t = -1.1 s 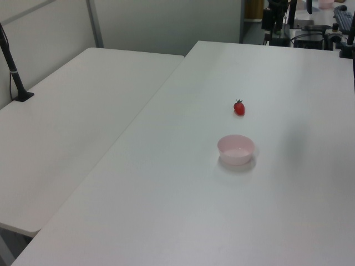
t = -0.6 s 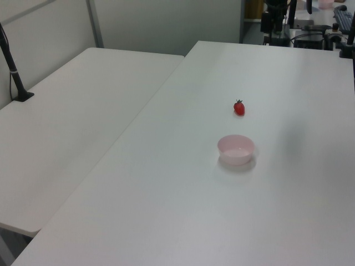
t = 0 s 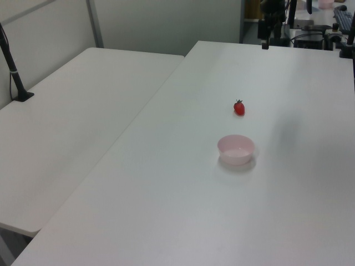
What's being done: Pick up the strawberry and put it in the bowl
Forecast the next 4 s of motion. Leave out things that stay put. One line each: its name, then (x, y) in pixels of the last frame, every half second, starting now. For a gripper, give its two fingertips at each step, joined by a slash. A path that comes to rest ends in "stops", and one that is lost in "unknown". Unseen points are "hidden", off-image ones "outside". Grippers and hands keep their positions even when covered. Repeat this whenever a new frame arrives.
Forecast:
red strawberry: (239, 108) (239, 108) (239, 108) (238, 110) (237, 109) (237, 120) (237, 137) (235, 148) (238, 151)
gripper: (276, 39)/(265, 49) (267, 61)/(254, 71) (256, 85)/(241, 93) (242, 106)/(228, 111) (237, 106)/(230, 111) (231, 115)/(225, 121) (236, 135)/(231, 143) (239, 118)/(229, 134) (262, 61)/(255, 76)

